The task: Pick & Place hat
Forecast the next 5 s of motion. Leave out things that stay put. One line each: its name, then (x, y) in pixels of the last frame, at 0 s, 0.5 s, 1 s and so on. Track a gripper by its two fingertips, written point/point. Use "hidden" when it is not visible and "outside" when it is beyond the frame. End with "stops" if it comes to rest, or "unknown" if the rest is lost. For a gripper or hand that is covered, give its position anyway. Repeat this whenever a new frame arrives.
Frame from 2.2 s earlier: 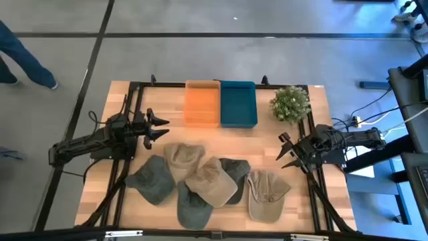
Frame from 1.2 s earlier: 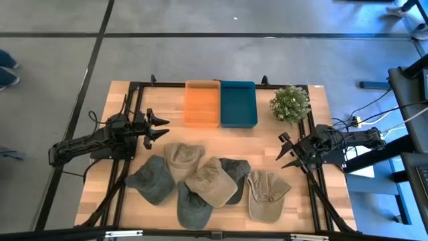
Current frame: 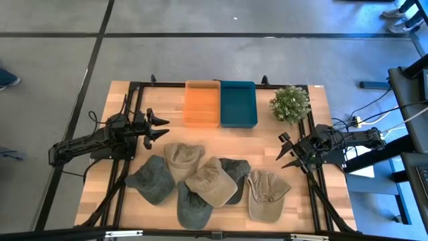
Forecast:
tan baseball cap: (267, 195) (267, 195) (267, 195) (267, 195) (267, 195) (267, 195) (267, 195) (267, 195) (267, 195) (268, 195) (265, 187)
robot's right gripper: (281, 168)/(276, 160) (281, 168)/(276, 160) (282, 168)/(276, 160) (282, 168)/(276, 160) (282, 168)/(276, 160) (282, 159)/(277, 151) (266, 154)/(263, 147) (263, 176)/(261, 170) (262, 177)/(261, 170) (263, 175)/(263, 169) (256, 164)/(256, 163)

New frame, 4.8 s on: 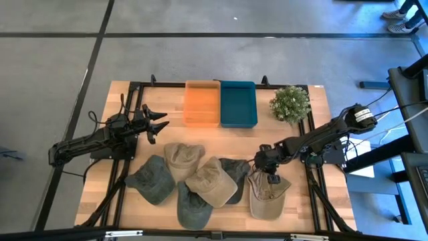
tan baseball cap: (268, 193) (261, 176) (249, 166) (239, 173) (253, 167) (254, 161) (255, 162) (254, 161) (252, 154) (249, 152) (248, 155)
robot's left gripper: (168, 115)/(169, 122) (167, 114)/(168, 120) (172, 121)/(170, 127) (198, 134)/(195, 141) (223, 145)/(218, 149) (235, 151)/(231, 153) (241, 164)/(236, 165) (239, 165)/(233, 167) (234, 163)/(234, 163) (230, 159)/(230, 159) (229, 163)/(229, 163)
robot's right gripper: (261, 170)/(260, 170) (253, 155)/(252, 154) (240, 153)/(240, 152) (241, 166)/(240, 165) (257, 153)/(257, 152) (257, 150)/(257, 149) (257, 150)/(257, 148) (255, 147)/(255, 146) (255, 148)/(255, 147) (249, 137)/(247, 128) (259, 143)/(257, 132)

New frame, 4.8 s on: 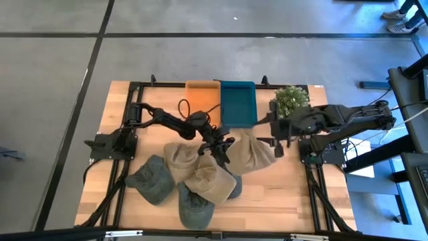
tan baseball cap: (248, 154) (249, 155) (249, 155) (248, 154) (252, 152) (253, 152) (252, 151) (249, 145) (245, 124) (242, 102) (240, 93)
robot's left gripper: (229, 163)/(229, 163) (229, 163)/(229, 163) (229, 162)/(229, 162) (230, 160)/(229, 160) (232, 157)/(232, 157) (232, 157)/(232, 158) (233, 154)/(233, 155) (232, 144)/(228, 147) (221, 122)/(218, 126) (203, 121)/(203, 125) (203, 129)/(202, 133)
robot's right gripper: (252, 138)/(251, 126) (267, 145)/(267, 135) (270, 150)/(271, 141) (266, 150)/(267, 141) (260, 150)/(262, 142) (264, 153)/(264, 149) (266, 151)/(266, 150) (267, 144)/(267, 143) (262, 121)/(262, 120) (254, 94)/(254, 92) (247, 83)/(247, 82)

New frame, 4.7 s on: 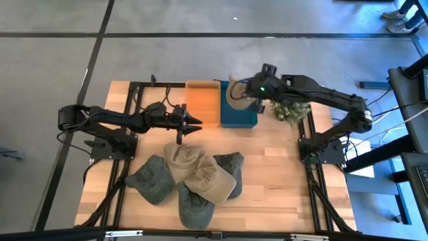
tan baseball cap: (183, 163) (183, 163) (183, 163) (183, 163) (183, 163) (183, 163) (182, 161) (181, 158) (179, 156) (185, 155) (192, 154)
robot's left gripper: (202, 124)/(202, 128) (203, 131)/(202, 136) (203, 132)/(202, 137) (203, 130)/(202, 135) (203, 129)/(202, 134) (203, 134)/(202, 139) (198, 139)/(199, 144) (176, 147)/(177, 150) (174, 143)/(174, 144) (184, 140)/(184, 140) (199, 135)/(199, 135)
robot's right gripper: (251, 87)/(251, 86) (244, 82)/(245, 81) (241, 80)/(242, 77) (240, 80)/(240, 75) (238, 80)/(242, 70) (235, 123)/(236, 113) (239, 138)/(240, 128) (237, 134)/(239, 124) (238, 133)/(239, 123) (236, 132)/(237, 122) (227, 134)/(227, 124)

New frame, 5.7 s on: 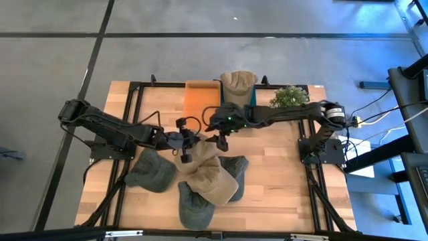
tan baseball cap: (196, 153) (196, 153) (196, 153) (206, 143) (219, 128) (233, 110) (240, 98) (237, 97) stops
robot's left gripper: (200, 139)/(200, 139) (201, 139)/(201, 139) (201, 138)/(201, 138) (201, 138)/(202, 141) (194, 128)/(195, 133) (190, 126)/(192, 131) stops
robot's right gripper: (206, 141)/(206, 132) (206, 143)/(205, 137) (206, 140)/(206, 139) (208, 138)/(207, 137) (224, 113)/(223, 112) (235, 93)/(235, 92) (239, 93)/(239, 92) (238, 83)/(237, 81) (241, 84)/(240, 81) (233, 86)/(234, 77) (231, 120)/(228, 111)

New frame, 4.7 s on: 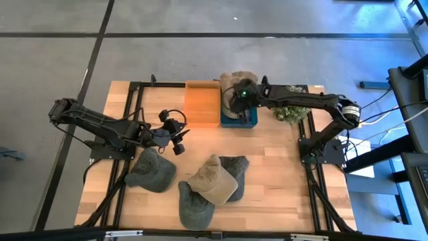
robot's left gripper: (187, 124)/(189, 129) (188, 126)/(190, 131) (189, 127)/(191, 132) (189, 128)/(191, 132) (191, 137)/(192, 142) (195, 150)/(196, 155) (201, 160)/(202, 165) (203, 163)/(204, 167) (204, 161)/(204, 161) (207, 154)/(207, 154) (209, 157)/(209, 161)
robot's right gripper: (231, 111)/(229, 101) (233, 117)/(231, 108) (244, 113)/(242, 104) (236, 117)/(235, 108) (228, 135)/(227, 125) stops

